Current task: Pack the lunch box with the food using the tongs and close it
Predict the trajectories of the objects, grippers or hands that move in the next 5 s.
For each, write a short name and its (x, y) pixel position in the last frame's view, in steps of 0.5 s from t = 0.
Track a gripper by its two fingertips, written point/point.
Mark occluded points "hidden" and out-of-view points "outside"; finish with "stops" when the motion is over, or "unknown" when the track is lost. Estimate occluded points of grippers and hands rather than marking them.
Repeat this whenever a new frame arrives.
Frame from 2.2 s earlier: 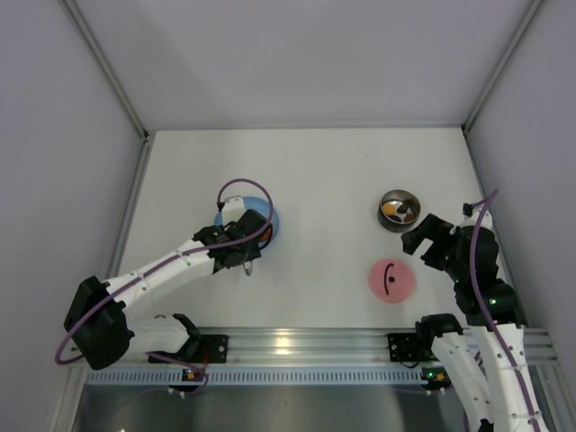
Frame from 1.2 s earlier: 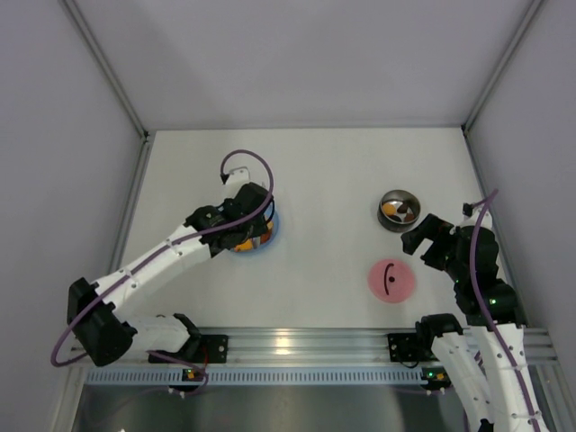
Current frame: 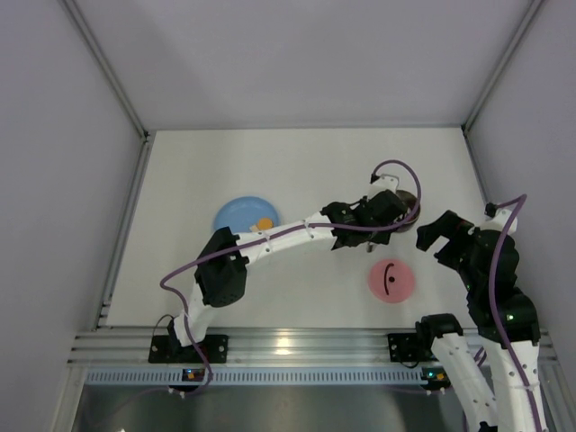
metal tongs: (387, 222) (387, 221) (359, 199) (290, 230) (252, 258) (250, 258) (249, 255) (249, 254) (252, 245) (297, 228) (367, 212)
cream rectangular food piece: (255, 229) (255, 229) hidden hidden (255, 229) (255, 229) (255, 229) hidden hidden hidden (385, 190)
robot's left gripper: (374, 229)/(386, 232) (373, 225)/(390, 230) (342, 205)/(361, 208) (255, 251)/(273, 250) (241, 266)/(258, 264) (241, 266)/(256, 263) (244, 265)/(257, 263) (245, 264)/(255, 262) (244, 263)/(254, 261) (271, 220)/(280, 219) (363, 223)/(372, 225)
robot's right gripper: (421, 228)/(453, 242) (421, 228)/(453, 242) (420, 228)/(452, 243) (409, 235)/(440, 249) (407, 234)/(437, 247) (405, 234)/(436, 247) (405, 235)/(435, 248) (405, 235)/(435, 248) (404, 236)/(434, 249) (405, 235)/(435, 248) (418, 227)/(450, 241)

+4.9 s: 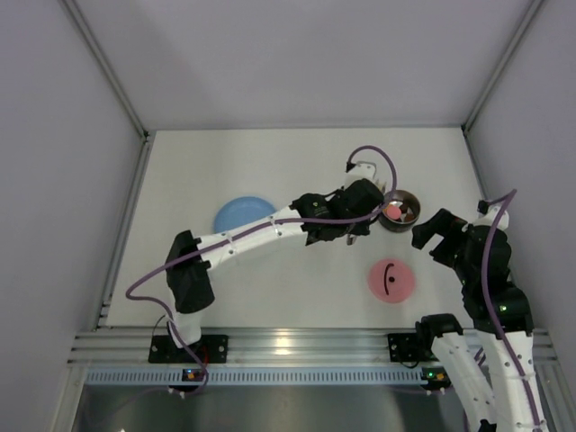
metal tongs: (364, 211) (383, 221) (379, 219) (345, 210) (276, 228) (265, 239) (261, 243) (262, 245) (262, 246) (269, 230) (322, 211)
cream rectangular food piece: (382, 187) (402, 204) (407, 212) stops
orange round cracker: hidden (265, 224) (265, 224) hidden hidden hidden hidden hidden hidden hidden (383, 184)
robot's left gripper: (356, 220)/(366, 222) (375, 229)/(384, 232) (373, 228)/(387, 232) (337, 211)/(352, 214) (262, 240)/(277, 240) (253, 251)/(269, 250) (254, 254)/(269, 252) (253, 256)/(268, 254) (256, 256)/(267, 255) (262, 235)/(273, 234) (304, 213)/(316, 214)

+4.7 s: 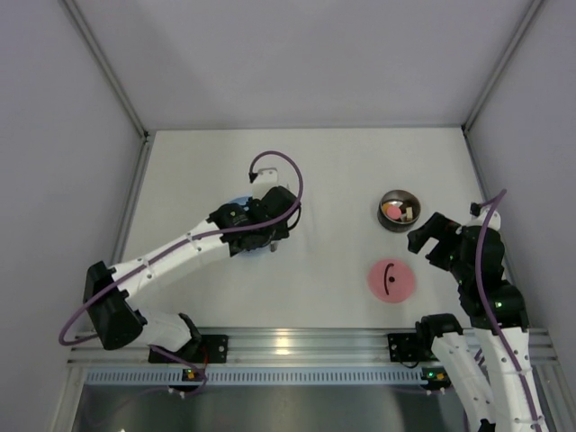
metal tongs: (275, 217) (366, 205) (385, 221) (386, 220) (379, 213) (337, 209) (284, 239) (254, 261) (256, 262) (257, 260) (257, 250)
orange round cracker: hidden (383, 184) (402, 205) stops
robot's left gripper: (270, 227)/(282, 226) (357, 213)/(369, 215) (374, 230)/(385, 233) (374, 228)/(389, 233) (371, 217)/(386, 222) (322, 216)/(338, 219) (253, 253)/(268, 252) (243, 271)/(258, 270) (246, 271)/(262, 270) (250, 269)/(262, 268) (251, 266)/(260, 266)

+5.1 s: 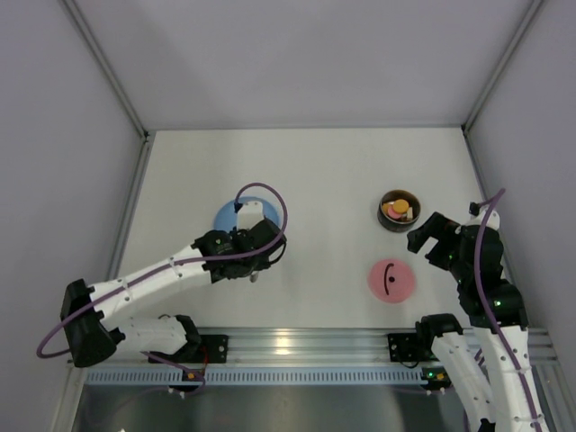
metal tongs: (257, 247) (287, 213) (373, 211) (381, 220) (382, 220) (353, 219) (282, 230) (235, 265) (232, 270) (234, 269) (236, 262)
red-brown sausage piece: hidden hidden (388, 187) hidden hidden hidden (386, 205) stops
robot's left gripper: (252, 256)/(262, 256) (282, 221)/(292, 221) (367, 223)/(377, 226) (372, 228)/(381, 231) (369, 227)/(382, 231) (353, 220)/(366, 224) (268, 239)/(283, 239) (229, 274)/(243, 272) (227, 282)/(241, 280) (229, 279)/(243, 277) (232, 272)/(246, 270)

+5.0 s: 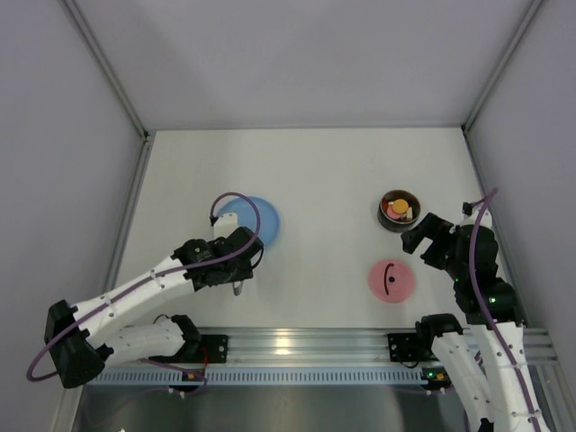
metal tongs: (236, 261) (240, 257) (239, 255) (241, 250) (244, 239) (250, 232) (273, 221) (329, 206) (375, 211) (384, 211) (381, 208)
orange fish-shaped food piece: hidden hidden hidden hidden hidden hidden hidden hidden (391, 197) (400, 199) (404, 213)
robot's left gripper: (232, 272)/(246, 269) (239, 268)/(250, 267) (233, 266)/(248, 265) (234, 268)/(246, 268) (237, 253)/(249, 252) (244, 242)/(256, 241) (254, 235)/(266, 234) (331, 211)/(344, 212) (370, 220)/(381, 223) (374, 219)/(385, 222) (373, 219)/(387, 224)

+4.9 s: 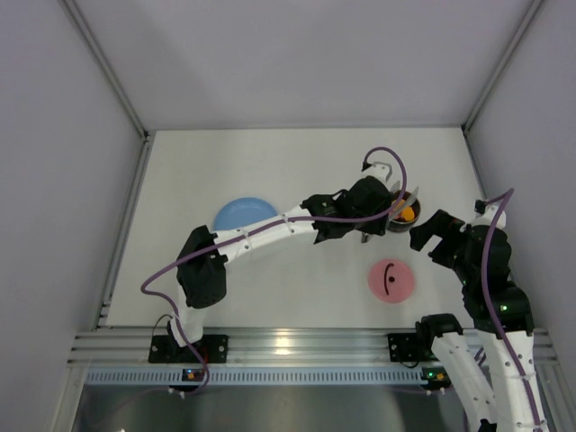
metal tongs: (384, 211) (359, 191) (319, 191) (320, 200) stops
pink round lid: (392, 281) (392, 281) (392, 281) (392, 281) (392, 281) (392, 281) (392, 281) (393, 282) (392, 250) (403, 194) (401, 192)
robot's left gripper: (373, 219)/(387, 224) (347, 200)/(362, 202) (308, 200)/(323, 200) (306, 209)/(330, 209) (303, 183)/(330, 182) (279, 195)/(305, 190) (277, 198)/(304, 195) (277, 200)/(304, 197) (273, 202)/(300, 198) (271, 204)/(297, 201) (254, 216)/(281, 217)
robot's right gripper: (413, 229)/(445, 242) (413, 229)/(445, 242) (412, 229)/(444, 242) (411, 229)/(443, 242) (401, 234)/(428, 245) (389, 265)/(404, 272) (379, 275)/(395, 281) (384, 274)/(393, 277) (398, 245)/(398, 245) (409, 188)/(410, 188) (404, 184)/(405, 184)

